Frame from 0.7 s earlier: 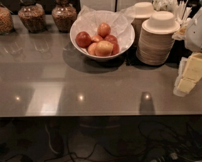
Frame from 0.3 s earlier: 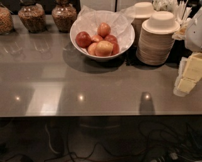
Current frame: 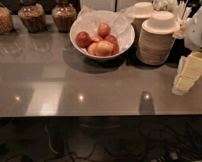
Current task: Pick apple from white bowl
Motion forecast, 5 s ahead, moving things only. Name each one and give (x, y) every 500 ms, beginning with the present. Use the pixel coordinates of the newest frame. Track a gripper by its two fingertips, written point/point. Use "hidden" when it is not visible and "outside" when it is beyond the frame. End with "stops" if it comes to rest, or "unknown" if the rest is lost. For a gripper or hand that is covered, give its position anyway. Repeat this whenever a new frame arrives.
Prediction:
robot gripper: (179, 93)/(175, 91) (163, 83)/(160, 80) (145, 71)/(142, 68) (130, 60)/(128, 57) (116, 54)/(114, 51) (110, 54)/(109, 51) (106, 54)/(105, 50) (103, 54)/(102, 50) (100, 54)/(100, 49) stops

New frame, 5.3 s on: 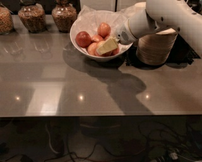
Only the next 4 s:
yellow-red apple: (104, 49) (104, 49) (104, 49) (105, 49) (105, 49) (104, 49) (104, 47) (105, 44) (105, 41)
robot gripper: (99, 53)/(100, 47) (98, 54)/(100, 47) (98, 54)/(100, 47) (97, 56)/(100, 46) (97, 56)/(101, 46) (98, 56)/(100, 47) (99, 54)/(101, 45) (101, 52)/(103, 43) (102, 49)/(104, 40)

